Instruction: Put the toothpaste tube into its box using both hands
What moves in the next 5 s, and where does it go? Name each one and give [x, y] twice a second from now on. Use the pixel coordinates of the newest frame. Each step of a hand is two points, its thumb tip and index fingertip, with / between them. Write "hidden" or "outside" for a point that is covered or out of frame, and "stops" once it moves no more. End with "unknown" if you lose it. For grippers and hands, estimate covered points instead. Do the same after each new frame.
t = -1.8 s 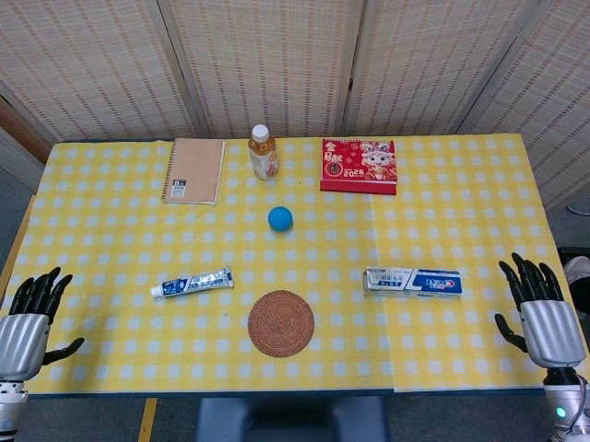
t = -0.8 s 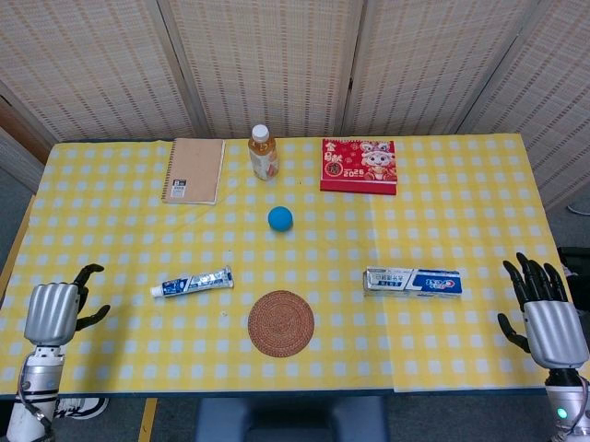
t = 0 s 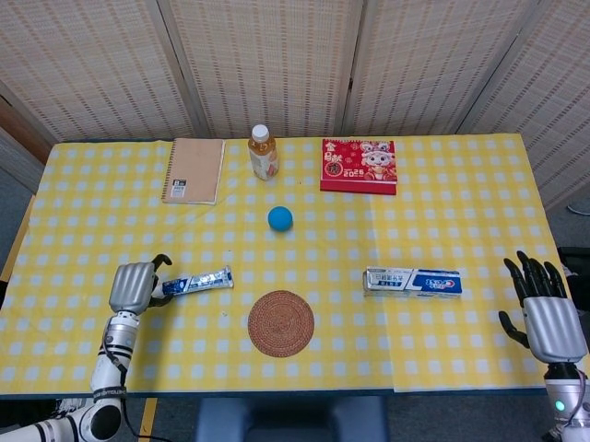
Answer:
blue and white toothpaste tube: [194, 283] [194, 283] [194, 283] [194, 282] [197, 282] [197, 276] [199, 274] [197, 273] [195, 272] [197, 263] [205, 244]
toothpaste box: [412, 283] [412, 283] [412, 283] [412, 283] [412, 283] [412, 283] [412, 283] [412, 283] [410, 282] [402, 271] [378, 264]
left robot hand: [172, 295]/[171, 263] [192, 292]/[192, 264] [204, 291]/[203, 267] [207, 290]/[206, 271] [210, 289]/[206, 275] [201, 288]/[196, 265] [200, 288]/[195, 262] [199, 288]/[194, 262] [197, 287]/[192, 260] [200, 275]/[191, 250] [211, 249]/[195, 225]
right robot hand: [501, 311]/[505, 259] [502, 310]/[506, 258] [503, 310]/[507, 257] [504, 309]/[508, 256] [497, 311]/[500, 258] [471, 308]/[469, 256] [445, 305]/[436, 257] [435, 301]/[425, 263] [429, 297]/[421, 268] [418, 289]/[416, 260] [391, 285]/[390, 253]

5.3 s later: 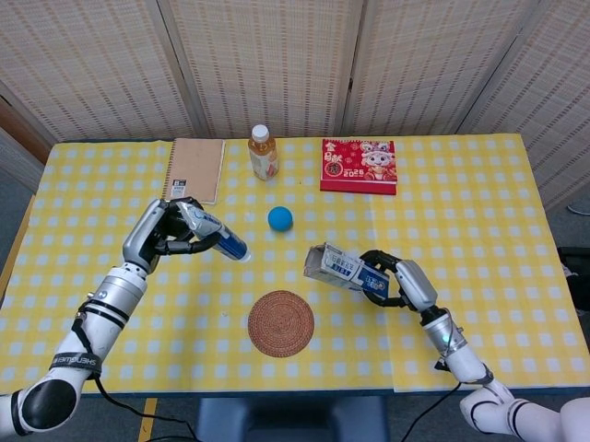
blue and white toothpaste tube: [216, 232] [223, 230] [232, 230] [238, 232] [235, 229] [235, 223] [244, 234] [278, 257] hidden hidden hidden
toothpaste box: [348, 272] [327, 270] [310, 269] [297, 266] [290, 265] [286, 264] [282, 261] [284, 260] [306, 258] [344, 267] [371, 288]
left robot hand: [219, 236]/[203, 210] [230, 233]/[212, 207] [242, 233]/[223, 207] [248, 230]/[229, 209] [244, 219]/[224, 206] [242, 210]/[218, 198] [242, 219]/[224, 200] [238, 229]/[240, 173] [221, 239]/[206, 174] [131, 283]/[128, 214] [93, 301]/[86, 237]
right robot hand: [364, 291]/[360, 258] [343, 292]/[339, 258] [325, 291]/[322, 257] [313, 289]/[309, 254] [307, 289]/[303, 253] [301, 287]/[299, 251] [297, 284]/[295, 248] [301, 283]/[299, 247] [324, 280]/[320, 245] [365, 285]/[356, 250] [391, 301]/[381, 272]

